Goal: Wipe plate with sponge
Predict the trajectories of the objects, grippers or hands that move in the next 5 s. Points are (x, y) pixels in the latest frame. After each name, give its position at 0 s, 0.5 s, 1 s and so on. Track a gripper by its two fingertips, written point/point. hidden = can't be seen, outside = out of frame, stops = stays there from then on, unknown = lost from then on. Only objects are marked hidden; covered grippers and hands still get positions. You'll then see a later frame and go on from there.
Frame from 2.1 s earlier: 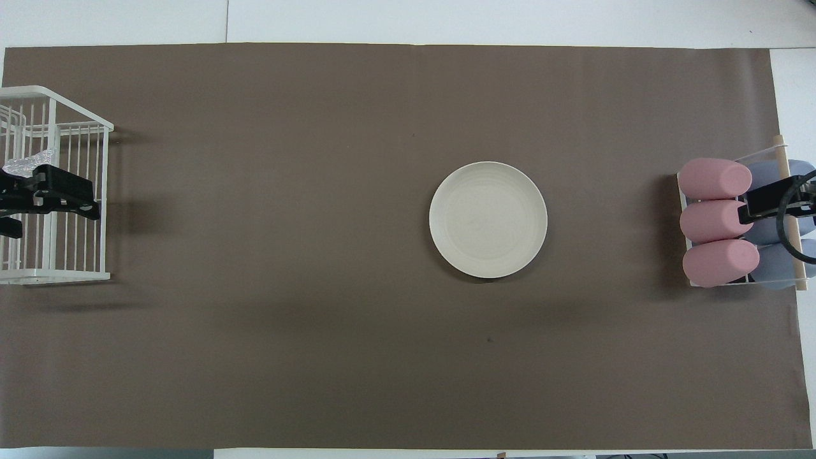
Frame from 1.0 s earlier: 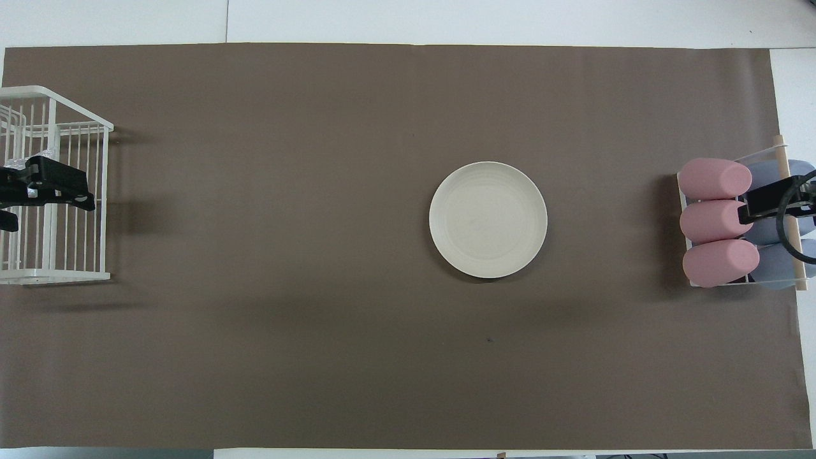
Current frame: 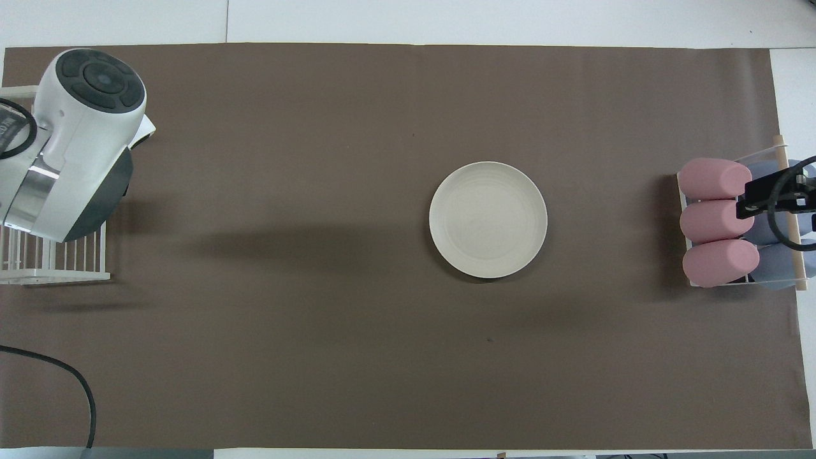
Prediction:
silver mesh sponge: hidden hidden (22, 181) (21, 182) (30, 187) (96, 206) (154, 215) (233, 241) (291, 285) (336, 325) (360, 340)
robot's left gripper: (90, 194)/(15, 186) (83, 177)/(17, 159) (70, 167)/(4, 150) (45, 161)/(29, 157) (40, 160)/(36, 159) (94, 179)/(90, 179) (128, 189)/(126, 191) (210, 215)/(209, 217) (280, 259)/(280, 260) (325, 312)/(325, 312) (348, 319)/(348, 318)
robot's right gripper: (813, 220)/(741, 209) (801, 231)/(732, 202) (767, 242)/(707, 196) (729, 254)/(682, 194) (720, 259)/(673, 199) (720, 260)/(673, 199) (693, 266)/(655, 200) (631, 286)/(598, 217) (546, 328)/(511, 257) (449, 335)/(438, 259) (405, 374)/(399, 299)

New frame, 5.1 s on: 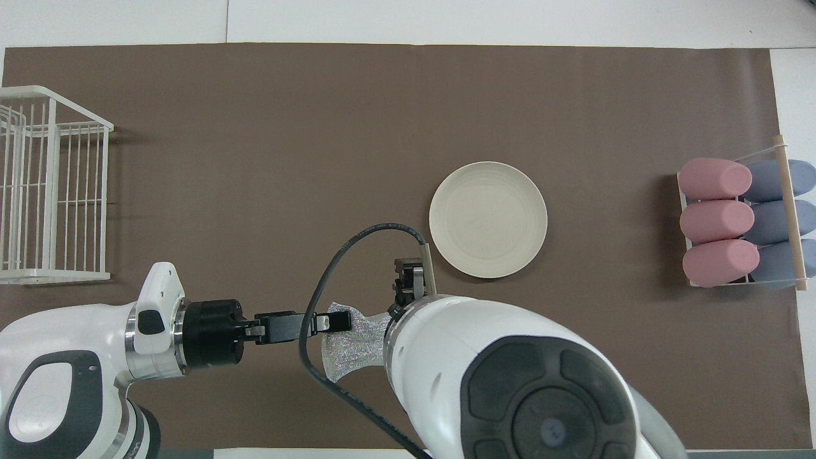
silver mesh sponge: (365, 342) (363, 344) (360, 347) (358, 349) (371, 340) (408, 291) (446, 237) (455, 247) (482, 244) (484, 234) (459, 239)
robot's left gripper: (349, 319)/(349, 319) (348, 321)/(348, 321) (348, 322)/(348, 322) (349, 328)/(349, 328) (348, 328)/(347, 328) (324, 321)/(320, 328) (298, 324)/(277, 329) (266, 331)/(231, 329) (225, 331)/(181, 323) (218, 328)/(172, 324) (215, 326)/(169, 323)
robot's right gripper: (399, 382)/(393, 307) (386, 389)/(380, 317) (384, 374)/(379, 326) (380, 350)/(378, 343) (383, 347)/(382, 341) (437, 264)/(436, 259) (458, 235)/(457, 231) (475, 247)/(473, 243) (508, 228)/(506, 225) (485, 228)/(483, 225) (473, 231)/(471, 227)

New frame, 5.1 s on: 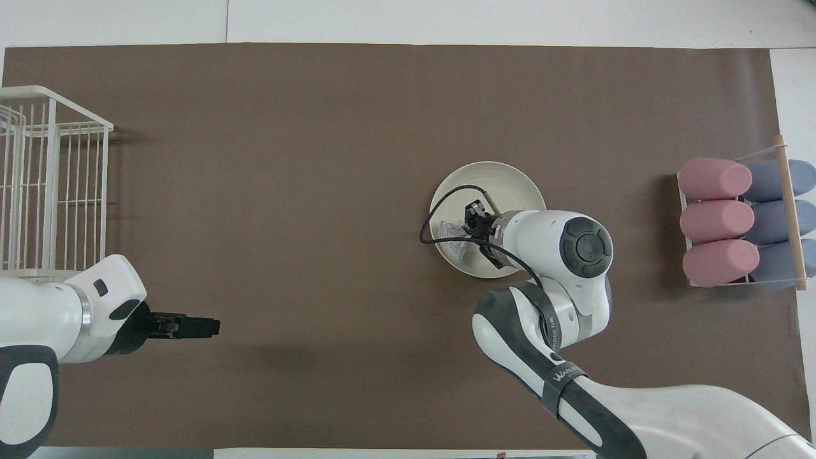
silver mesh sponge: (456, 240) (497, 223) (480, 228) (448, 246) (452, 260) (405, 302) (390, 312) (390, 312) (392, 312) (396, 308) (379, 295)
robot's left gripper: (215, 326)/(169, 323) (214, 320)/(167, 318) (211, 316)/(165, 315) (210, 315)/(164, 315) (224, 279)/(184, 292) (257, 235)/(240, 265) (337, 263)/(317, 291) (384, 288)/(359, 308) (381, 298)/(375, 303) (377, 300)/(376, 301) (362, 289)/(361, 290)
robot's right gripper: (477, 228)/(475, 225) (509, 214)/(507, 211) (462, 236)/(460, 233) (459, 238)/(457, 235) (467, 256)/(465, 251) (416, 313)/(415, 307) (415, 312)/(413, 306) (415, 312)/(413, 306) (415, 311)/(414, 306) (419, 317)/(414, 295) (494, 291)/(451, 237)

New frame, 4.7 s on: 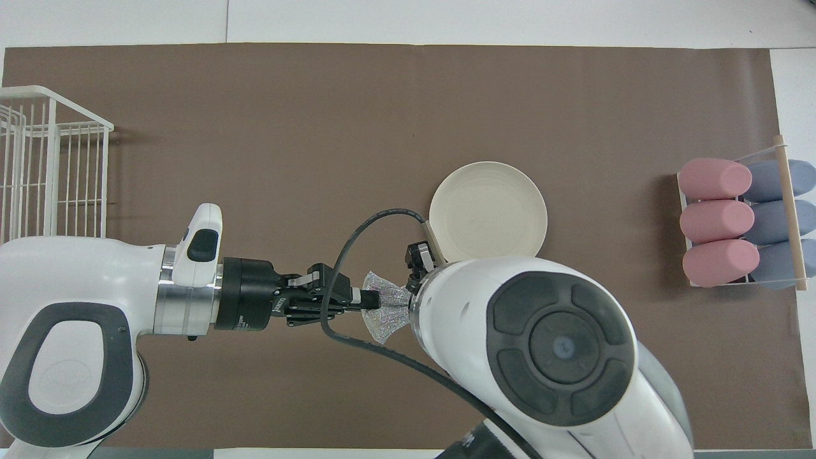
silver mesh sponge: (398, 306) (370, 290) (294, 289) (217, 276) (170, 273) hidden hidden (24, 187) stops
robot's left gripper: (376, 299)/(375, 300) (345, 284)/(344, 285) (276, 280)/(274, 281) (188, 262)/(185, 262) (86, 238)/(82, 238) (9, 196)/(5, 195) (6, 177)/(2, 177) (30, 176)/(27, 176) (36, 172)/(23, 172) (65, 170)/outside (93, 170)/(23, 177)
robot's right gripper: (428, 319)/(417, 282) (528, 267)/(476, 223) (632, 216)/(568, 200) (697, 208)/(633, 205) (725, 207)/(656, 211) (763, 214)/(695, 218) (777, 212)/(708, 213) stops

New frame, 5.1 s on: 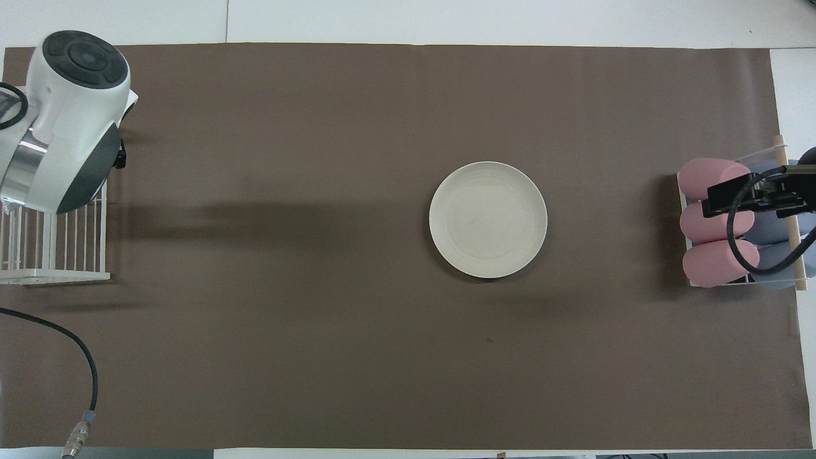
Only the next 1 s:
robot's left gripper: (100, 166)/(31, 177) (97, 178)/(27, 199) (106, 220)/(37, 237)

